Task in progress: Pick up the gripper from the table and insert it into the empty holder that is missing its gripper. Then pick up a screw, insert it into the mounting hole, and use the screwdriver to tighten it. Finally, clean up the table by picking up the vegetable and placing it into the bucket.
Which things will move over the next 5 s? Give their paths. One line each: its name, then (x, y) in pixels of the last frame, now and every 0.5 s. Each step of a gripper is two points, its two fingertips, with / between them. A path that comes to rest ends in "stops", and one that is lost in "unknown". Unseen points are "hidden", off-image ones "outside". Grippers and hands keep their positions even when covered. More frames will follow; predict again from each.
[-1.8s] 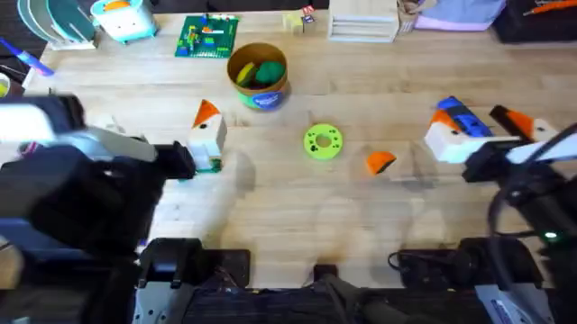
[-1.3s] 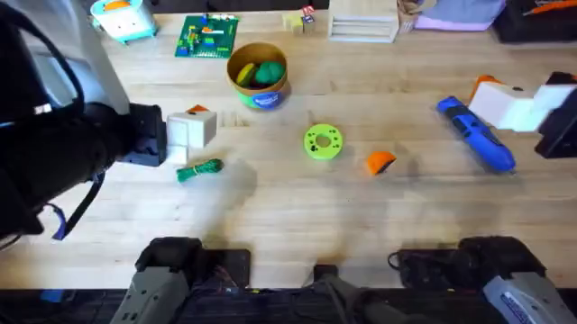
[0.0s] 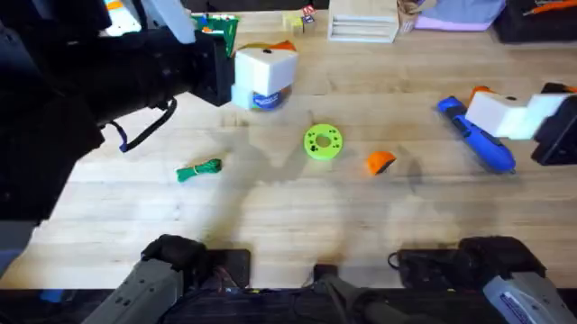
left gripper: (215, 25)/(288, 40) (244, 11)/(329, 53) (264, 56)/(346, 116) (262, 112)/(332, 169) (261, 127)/(327, 182) (263, 129)/(329, 183) (264, 131)/(330, 185) stops
right gripper: (477, 86)/(546, 85) (477, 86)/(546, 85) (477, 86)/(546, 85) (477, 86)/(546, 85) (477, 86)/(546, 85) (477, 86)/(546, 85) (477, 86)/(546, 85) (437, 109)/(486, 101) (383, 151)/(420, 128) (365, 171)/(399, 143) (370, 169)/(392, 150)

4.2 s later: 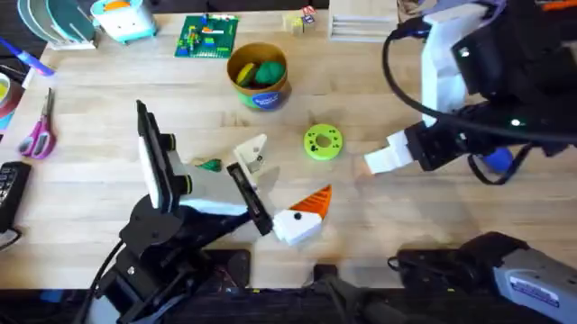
orange gripper fingertip: hidden (380, 162) (380, 161) (383, 132) (371, 98) (327, 124) (295, 144) (284, 150) (281, 147) (274, 144) (268, 141)
left gripper: (266, 134)/(331, 184) (266, 134)/(331, 184) (266, 134)/(331, 184) (266, 134)/(331, 184) (266, 134)/(331, 184) (266, 134)/(331, 184) (266, 134)/(331, 183) (264, 134)/(330, 182) (261, 132)/(327, 177) (254, 130)/(322, 170) (247, 127)/(317, 162)
right gripper: (365, 168)/(403, 139) (365, 173)/(396, 147) (372, 167)/(390, 152) (380, 131)/(389, 130) (370, 94)/(376, 103) (330, 121)/(336, 131) (301, 140)/(309, 152) (290, 145)/(298, 157) (285, 143)/(293, 156) (277, 140)/(286, 153) (269, 137)/(278, 150)

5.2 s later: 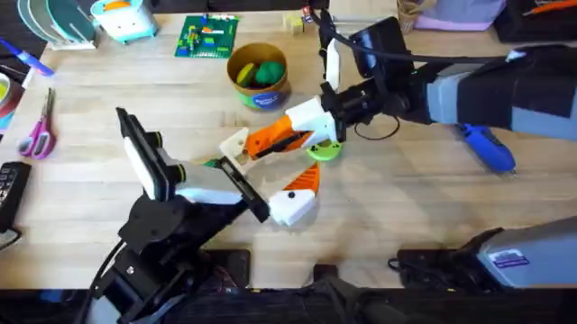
left gripper: (247, 127)/(317, 162) (252, 128)/(322, 168) (256, 129)/(325, 174) (255, 128)/(324, 173) (254, 127)/(323, 171) (252, 126)/(322, 169) (249, 124)/(320, 166) (251, 124)/(322, 168) (255, 127)/(324, 173) (272, 134)/(328, 182) (291, 143)/(332, 190)
right gripper: (269, 137)/(278, 150) (268, 138)/(277, 152) (264, 140)/(273, 154) (260, 140)/(269, 154) (257, 139)/(266, 153) (255, 137)/(263, 151) (252, 135)/(259, 147) (254, 134)/(261, 147) (256, 136)/(264, 151) (257, 133)/(268, 146) (258, 129)/(271, 141)

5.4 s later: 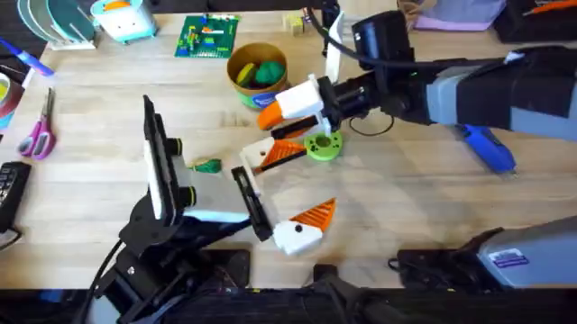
right gripper: (258, 125)/(273, 136) (290, 115)/(314, 117) (313, 130)/(334, 125) (311, 156)/(328, 143) (311, 155)/(323, 144) (310, 153)/(319, 145) (310, 153)/(319, 145) (311, 151)/(317, 146) (312, 150)/(317, 146) (323, 119)/(329, 113) (313, 81)/(316, 76)

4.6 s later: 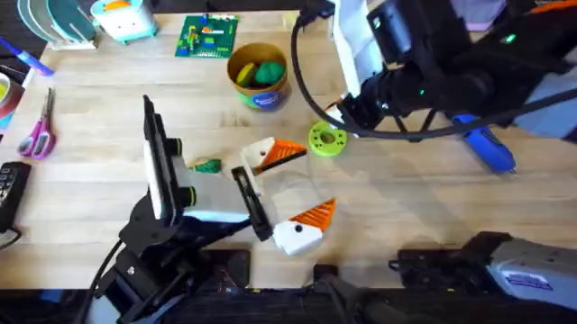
right gripper: (326, 111)/(332, 105) (304, 84)/(308, 79) (267, 102)/(271, 97) (254, 128)/(259, 122) (254, 141)/(259, 136) (254, 149)/(258, 144) (253, 149)/(258, 145) (254, 150)/(259, 145) (256, 152)/(262, 147) (264, 154)/(276, 140) (280, 149)/(300, 122)

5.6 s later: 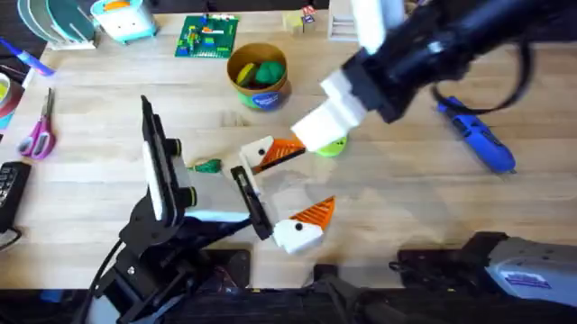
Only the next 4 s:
left gripper: (306, 148)/(334, 195) (306, 148)/(334, 195) (305, 149)/(331, 189) (300, 147)/(303, 149) (298, 144)/(300, 147) stops
right gripper: (299, 144)/(330, 101) (374, 175)/(405, 125) (390, 201)/(414, 140) (377, 194)/(402, 139) (399, 157)/(430, 116) (465, 103)/(493, 86) (460, 120)/(484, 96) (448, 127)/(472, 101) (441, 128)/(469, 102)

